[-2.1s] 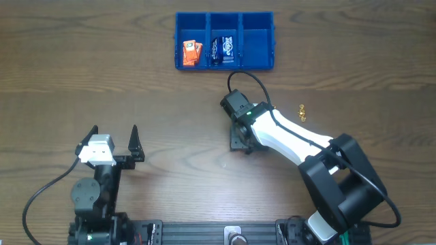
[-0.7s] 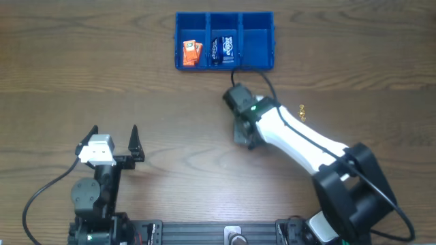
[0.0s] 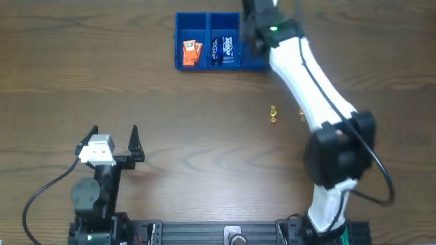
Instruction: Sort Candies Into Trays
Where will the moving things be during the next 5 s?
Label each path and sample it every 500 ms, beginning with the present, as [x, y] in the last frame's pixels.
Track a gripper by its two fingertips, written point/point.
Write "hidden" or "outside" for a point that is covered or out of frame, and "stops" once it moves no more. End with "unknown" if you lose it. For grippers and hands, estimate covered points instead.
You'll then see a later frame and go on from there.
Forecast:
robot's right gripper: [255, 20]/[261, 20] [255, 29]/[262, 29] [251, 32]/[270, 32] [265, 76]/[285, 75] [264, 110]/[281, 110] [267, 109]/[283, 109] [267, 111]/[282, 111] [268, 111]/[280, 111] [271, 111]/[275, 111] [271, 70]/[276, 69] [259, 22]/[264, 21]

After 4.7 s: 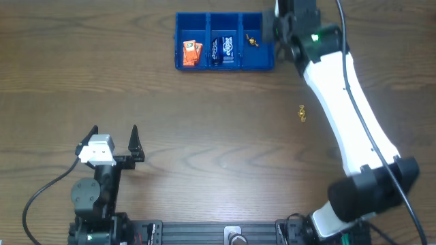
robot's right gripper: [271, 11]/[277, 10] [258, 27]/[263, 27] [251, 30]/[266, 28] [287, 36]/[305, 35] [297, 101]/[314, 101] [293, 110]/[308, 110] [297, 111]/[311, 112] [298, 112]/[310, 112] [298, 111]/[309, 112] [300, 112]/[305, 112] [286, 94]/[291, 94]

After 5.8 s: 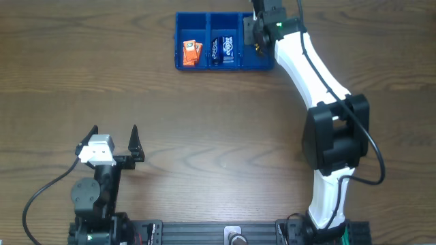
robot's right gripper: [254, 27]/[259, 27] [245, 27]/[264, 26] [251, 25]/[279, 22] [327, 40]/[372, 45] [323, 107]/[364, 112] [304, 122]/[341, 122] [299, 126]/[335, 124] stops

